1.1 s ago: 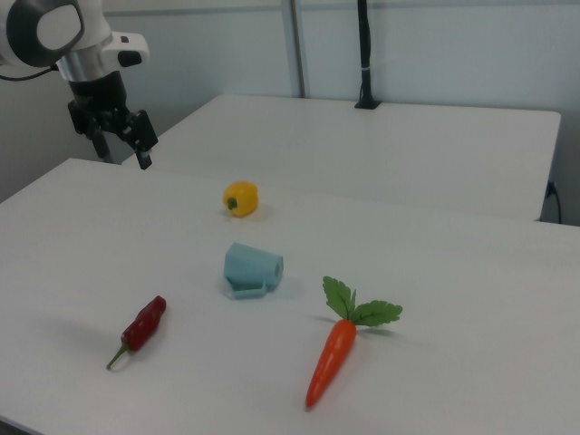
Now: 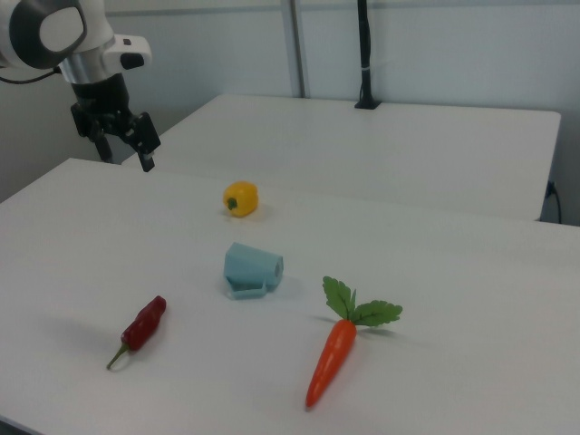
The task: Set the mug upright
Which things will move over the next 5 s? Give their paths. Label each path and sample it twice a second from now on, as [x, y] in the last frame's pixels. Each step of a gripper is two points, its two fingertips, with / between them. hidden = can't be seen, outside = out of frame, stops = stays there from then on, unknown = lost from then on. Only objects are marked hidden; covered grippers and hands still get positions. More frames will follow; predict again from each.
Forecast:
light blue mug: [253, 270] [253, 270] [253, 270] [253, 270] [253, 270] [254, 271] [245, 268] [217, 258] [189, 248] [181, 249] [181, 253]
gripper: [149, 169]/[110, 159] [177, 179]/[136, 180] [210, 195]/[174, 202] [218, 219]/[190, 229] [241, 240]/[218, 255] [264, 253]/[245, 267] [264, 254]/[259, 259] [244, 244]/[241, 245] [208, 243]/[205, 243] [188, 255]/[184, 254] [199, 264]/[195, 264]

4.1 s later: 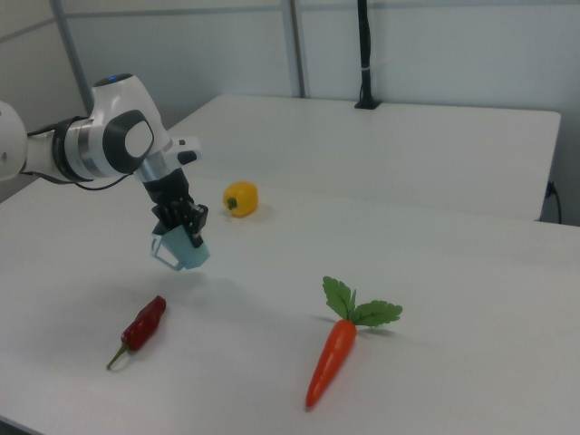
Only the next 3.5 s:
light blue mug: [181, 246] [181, 250] [181, 254] stops
gripper: [200, 245]/[196, 245] [193, 260]/[189, 259] [201, 265]/[193, 263] [214, 252]/[179, 247] [185, 195]/[146, 189] [137, 170]/[103, 159] [154, 164]/[116, 154] [170, 165]/[130, 157]

